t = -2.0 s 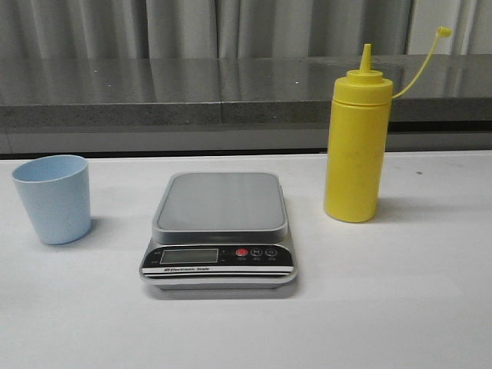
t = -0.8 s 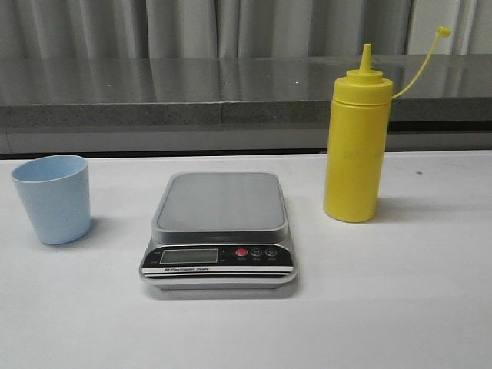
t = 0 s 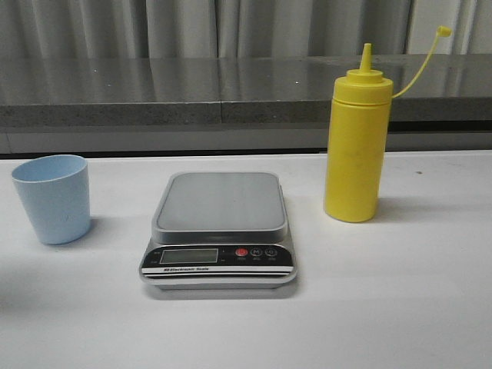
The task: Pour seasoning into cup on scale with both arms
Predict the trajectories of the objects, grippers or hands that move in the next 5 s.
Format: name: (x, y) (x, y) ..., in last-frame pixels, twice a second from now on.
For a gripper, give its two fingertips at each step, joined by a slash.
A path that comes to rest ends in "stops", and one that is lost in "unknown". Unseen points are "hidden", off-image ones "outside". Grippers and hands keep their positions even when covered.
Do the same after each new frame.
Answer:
light blue cup: (54, 198) (54, 198) (56, 197) (80, 182) (155, 129) (195, 125) (212, 151) (218, 162) stops
robot's left gripper: outside outside/(8, 142) (8, 190)/(40, 187) (28, 185)/(31, 184) (105, 82)/(107, 82) (189, 128)/(191, 128) (182, 139)/(206, 140) (164, 82)/(191, 80) (53, 8)/(74, 3) outside outside

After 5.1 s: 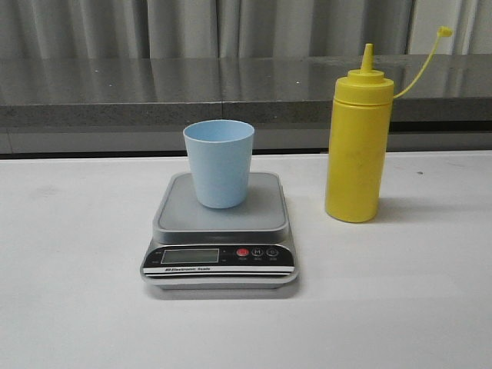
yellow squeeze bottle: (357, 143) (357, 143) (357, 143) (357, 143) (357, 143) (357, 143) (357, 143) (355, 141) (355, 123) (353, 105) (340, 96)
robot's right gripper: outside outside outside (454, 90)/outside (397, 121)/(454, 121) (355, 131)/(406, 130) (337, 135)/(385, 136) (335, 135)/(374, 135) (340, 125)/(380, 114) (338, 122)/(362, 89) (333, 104)/(334, 58)

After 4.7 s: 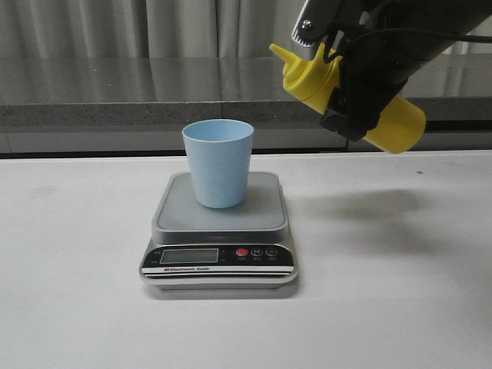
yellow squeeze bottle: (351, 101) (333, 92) (316, 84) (342, 60) (368, 82) (375, 105) (370, 123) (364, 139) (360, 146) stops
robot's right gripper: (339, 116)/(354, 77) (326, 102)/(320, 55) (315, 104)/(298, 58) (318, 77)/(337, 33) (343, 91)/(381, 70) (357, 96)/(398, 89) (349, 131)/(389, 126) (345, 129)/(393, 122) (356, 125)/(408, 118) (399, 107)/(458, 100) outside

